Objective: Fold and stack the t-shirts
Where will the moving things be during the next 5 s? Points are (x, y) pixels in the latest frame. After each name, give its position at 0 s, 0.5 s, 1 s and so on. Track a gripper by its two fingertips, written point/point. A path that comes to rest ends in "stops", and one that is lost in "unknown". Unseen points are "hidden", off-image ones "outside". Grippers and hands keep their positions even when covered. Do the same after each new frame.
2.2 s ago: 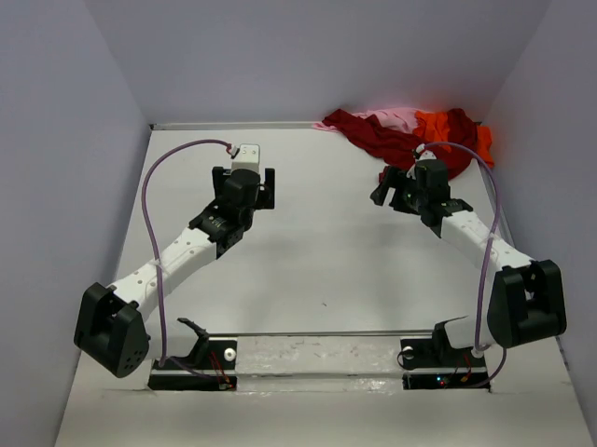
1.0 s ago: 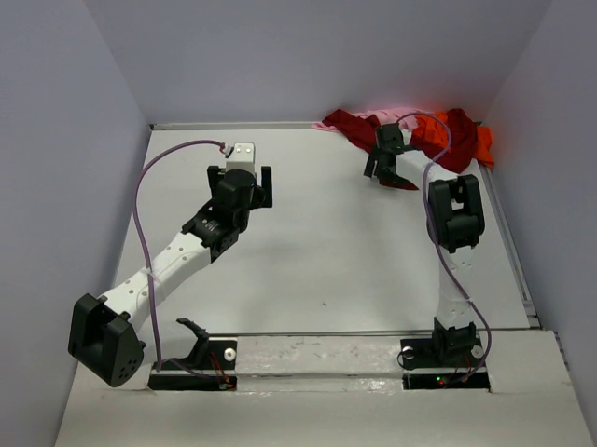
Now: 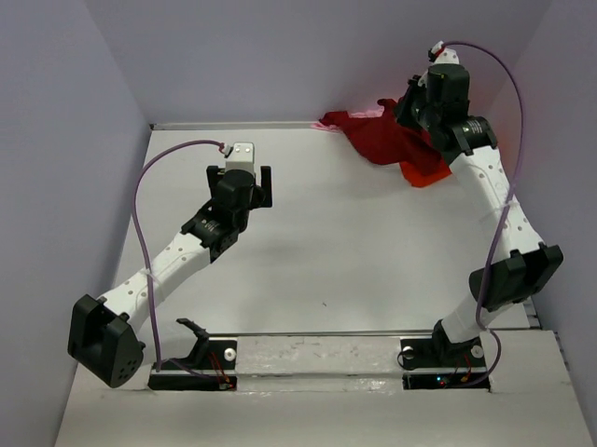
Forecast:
dark red t-shirt: (396, 136) (378, 159) (366, 199) (354, 242) (349, 256) (350, 260) stops
robot's left gripper: (229, 184)/(262, 185) (226, 184)/(260, 184) (221, 183)/(255, 183) (216, 183)/(250, 181) (216, 184)/(251, 182) (218, 184)/(252, 183) stops
robot's right gripper: (394, 109)/(394, 109) (398, 70)/(398, 70) (407, 89)/(407, 89) (372, 181)/(372, 181) (376, 210)/(376, 210) (367, 264)/(375, 264) (357, 241)/(372, 241) (365, 239)/(373, 239) (372, 240)/(383, 240) (370, 254)/(384, 255) (370, 273)/(384, 276)

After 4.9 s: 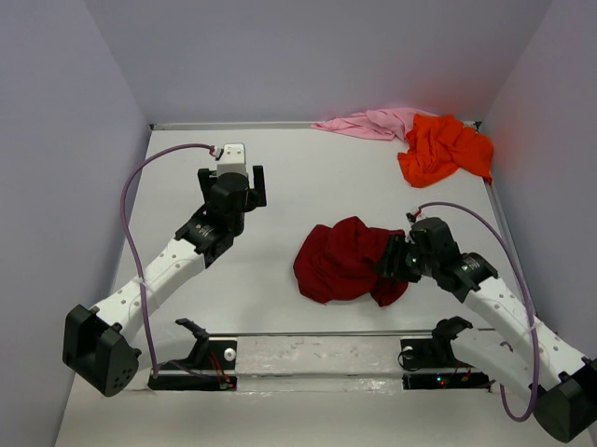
robot's right gripper: (371, 271)/(384, 274) (370, 274)/(386, 278) (368, 269)/(386, 272) (378, 268)/(378, 268) (371, 246)/(371, 246) (351, 242)/(369, 242) (354, 235)/(373, 235) (359, 250)/(377, 250) (354, 252)/(372, 252) (351, 249)/(367, 248) (353, 250)/(364, 249)

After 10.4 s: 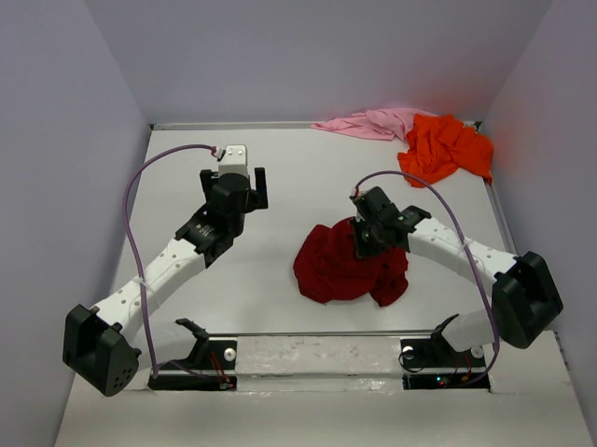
dark red t-shirt: (351, 261) (354, 255) (357, 248) (360, 242) (353, 256) stops
robot's right gripper: (355, 255)/(355, 255) (377, 200)/(377, 200) (375, 114)/(375, 114) (412, 159)/(412, 159) (387, 239)/(387, 239) (343, 242)/(343, 242) (345, 246)/(362, 242) (344, 249)/(368, 242) (337, 261)/(360, 251) (327, 251)/(350, 240) (328, 257)/(349, 247)

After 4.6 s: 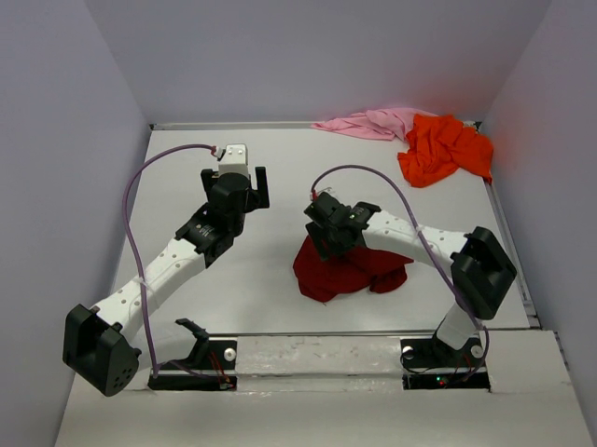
robot's right gripper: (327, 253)/(349, 242) (331, 259)/(350, 249) (337, 255)/(351, 248) (338, 254)/(351, 248) (335, 256)/(347, 250) (336, 260)/(347, 254) (343, 257)/(352, 253) (350, 254)/(351, 253) (350, 254)/(350, 254) (341, 257)/(351, 252) (349, 252)/(349, 252)

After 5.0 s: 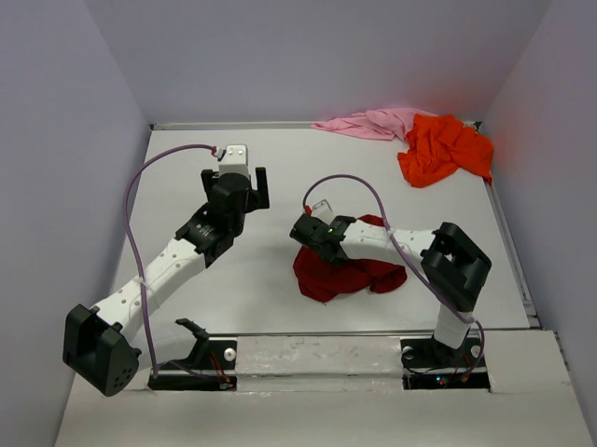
robot's left gripper: (226, 187)/(260, 186) (226, 187)/(260, 186) (226, 187)/(260, 186) (226, 187)/(260, 186) (226, 187)/(260, 186) (226, 187)/(260, 186) (226, 187)/(260, 186) (226, 187)/(260, 186) (215, 187)/(249, 185) (203, 186)/(238, 180) (203, 185)/(238, 178)
robot's right gripper: (349, 252)/(349, 252) (349, 251)/(349, 251) (345, 258)/(354, 252) (349, 255)/(349, 255) (350, 254)/(350, 254) (343, 237)/(343, 237) (337, 241)/(337, 241) (333, 252)/(333, 252) (308, 244)/(308, 244) (295, 254)/(301, 249) (291, 255)/(301, 246)

